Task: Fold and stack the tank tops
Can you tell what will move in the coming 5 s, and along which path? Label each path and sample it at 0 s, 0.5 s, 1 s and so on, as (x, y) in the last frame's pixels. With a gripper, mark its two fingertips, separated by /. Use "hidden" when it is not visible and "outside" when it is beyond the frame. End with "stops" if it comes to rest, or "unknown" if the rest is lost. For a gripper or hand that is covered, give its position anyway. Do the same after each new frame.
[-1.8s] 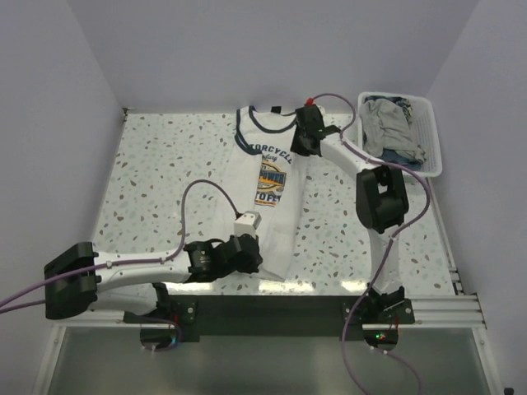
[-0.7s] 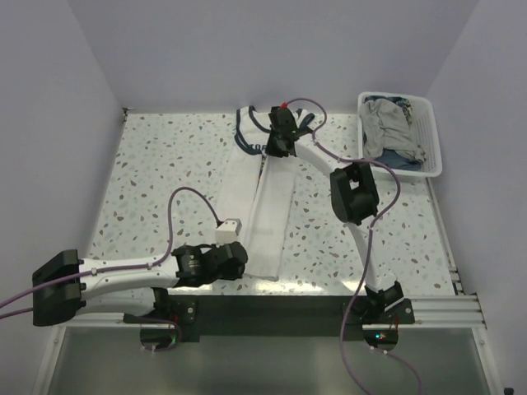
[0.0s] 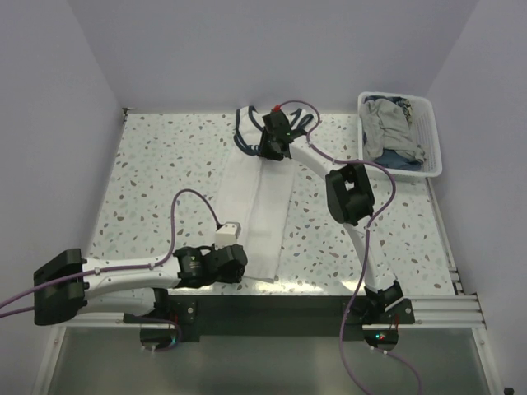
white tank top with navy trim: (258, 190) (258, 190) (258, 190) (261, 186) (264, 183) (264, 183) (264, 183) (264, 183) (264, 183) (268, 187) (271, 187)
robot's left gripper: (232, 270)/(242, 271) (235, 221)/(253, 221) (223, 175)/(237, 173) (227, 171)/(241, 170) (223, 171)/(241, 168) (199, 233)/(213, 229) (214, 251)/(227, 248) (218, 252)/(226, 250) (223, 253)/(225, 252) (228, 266)/(228, 266) (240, 249)/(240, 249)
robot's right gripper: (260, 155)/(268, 157) (268, 156)/(280, 158) (279, 170)/(286, 171) (290, 145)/(298, 146) (288, 143)/(304, 145) (294, 220)/(308, 221) (295, 253)/(308, 255) (291, 258)/(300, 260) (296, 260)/(297, 260) (301, 275)/(301, 275) (295, 251)/(295, 251)

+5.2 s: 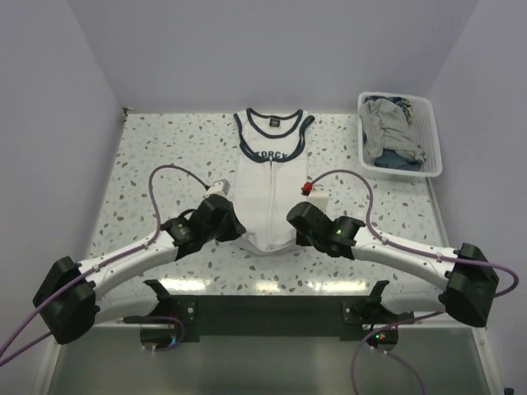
white tank top with navy trim: (271, 180) (271, 171) (271, 165) stops
robot's left gripper: (244, 230)/(244, 230) (249, 185)/(249, 185) (250, 158)/(250, 158) (246, 157)/(247, 156) (241, 157)/(252, 153) (243, 162)/(250, 160) (248, 158)/(252, 157) (252, 162)/(252, 162) (251, 158)/(251, 158) (246, 164)/(254, 163) (250, 161)/(250, 161)
robot's right gripper: (299, 233)/(299, 233) (290, 192)/(290, 192) (288, 168)/(288, 168) (295, 165)/(295, 165) (299, 165)/(299, 165) stops

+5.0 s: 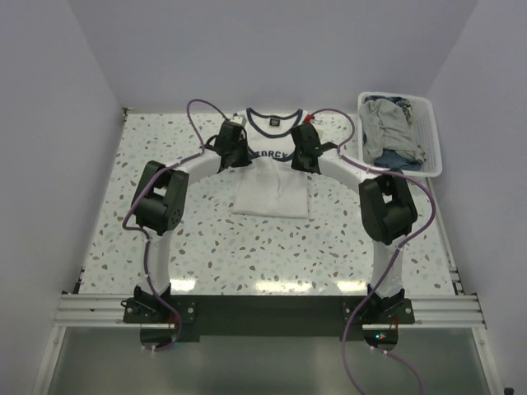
white tank top with navy trim: (271, 165) (271, 164) (272, 163) (272, 163) (272, 163) (272, 163) (272, 163) (272, 164) (270, 175) (275, 205) (277, 202)
robot's left gripper: (250, 161)/(250, 161) (245, 154)/(245, 154) (241, 155)/(241, 155) (233, 155)/(247, 152) (215, 206)/(235, 199) (227, 208)/(243, 201) (232, 207)/(240, 203) (236, 208)/(237, 208) (236, 220)/(236, 220) (225, 253)/(225, 253) (231, 234)/(231, 234)
robot's right gripper: (300, 166)/(300, 166) (302, 163)/(302, 163) (303, 160)/(305, 160) (300, 155)/(311, 157) (301, 208)/(314, 209) (297, 211)/(307, 215) (297, 210)/(306, 214) (303, 210)/(310, 213) (306, 224)/(306, 224) (310, 266)/(310, 266) (312, 245)/(312, 245)

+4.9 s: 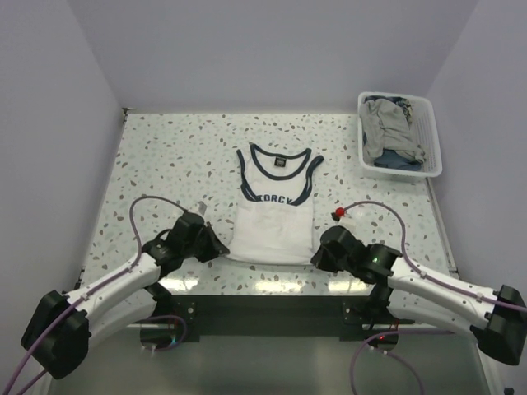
white tank top with navy trim: (276, 207) (279, 187) (278, 173) (278, 167) (278, 167) (278, 167) (270, 173) (257, 176) (255, 177) (257, 176) (236, 162)
robot's left gripper: (227, 250)/(227, 250) (244, 191)/(244, 191) (256, 126)/(256, 126) (249, 130)/(260, 123) (260, 138)/(260, 138) (259, 169)/(259, 169) (234, 156)/(243, 151) (212, 160)/(227, 151) (215, 179)/(230, 169) (226, 174)/(234, 171) (218, 158)/(219, 157)
robot's right gripper: (313, 260)/(313, 260) (317, 204)/(317, 204) (311, 144)/(312, 144) (310, 133)/(323, 138) (286, 145)/(293, 145) (290, 157)/(300, 158) (275, 185)/(285, 188) (264, 185)/(273, 189) (269, 170)/(275, 172) (275, 173)/(281, 175) (271, 156)/(286, 161)

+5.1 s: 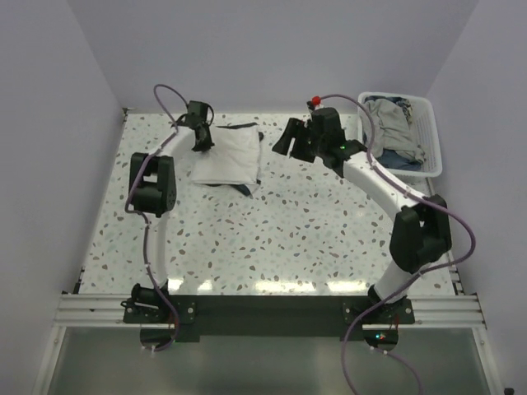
white tank top with navy trim: (229, 157) (186, 138) (175, 136) (165, 133) (158, 132) (154, 132) stops
grey tank top: (390, 130) (390, 130) (390, 130) (390, 130) (390, 130) (390, 130) (390, 130) (390, 130) (390, 131) (389, 130) (396, 117)
robot's left gripper: (205, 149)/(205, 149) (158, 134)/(159, 134) (146, 125)/(147, 125) (140, 117)/(141, 117) (126, 119)/(130, 119) (125, 122)/(141, 120) (194, 100)/(217, 94) (259, 184)/(280, 187) (251, 188)/(273, 195) (250, 188)/(271, 196) (247, 184)/(268, 191)
robot's right gripper: (274, 149)/(290, 154) (278, 154)/(294, 157) (278, 155)/(294, 157) (277, 157)/(293, 160) (276, 160)/(292, 163) (275, 161)/(291, 164) (294, 142)/(311, 145) (369, 117)/(384, 126) (372, 139)/(381, 144) (384, 129)/(384, 129) (406, 64)/(406, 64)

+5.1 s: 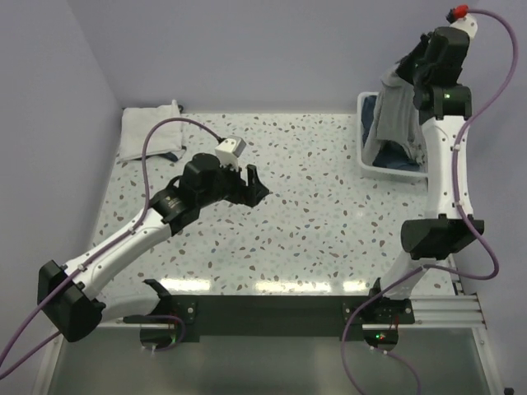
grey tank top: (398, 115) (320, 122) (296, 171) (292, 180) (292, 180) (292, 180) (293, 179) (287, 178) (269, 180) (262, 183) (261, 184)
robot's left gripper: (246, 183)/(267, 190) (230, 171)/(252, 175) (223, 182)/(243, 181) (229, 197)/(245, 193) (262, 215)/(274, 214) (277, 218)/(287, 217) (285, 216)/(285, 216) (259, 153)/(259, 153) (256, 119)/(256, 119) (256, 121)/(256, 121) (254, 126)/(254, 126)
robot's right gripper: (404, 60)/(404, 60) (319, 41)/(319, 41) (324, 131)/(324, 131) (306, 161)/(321, 164) (310, 203)/(324, 204) (314, 203)/(324, 204) (312, 180)/(323, 182) (319, 160)/(330, 164) (320, 158)/(335, 162) (281, 211)/(293, 213) (263, 221)/(272, 223)

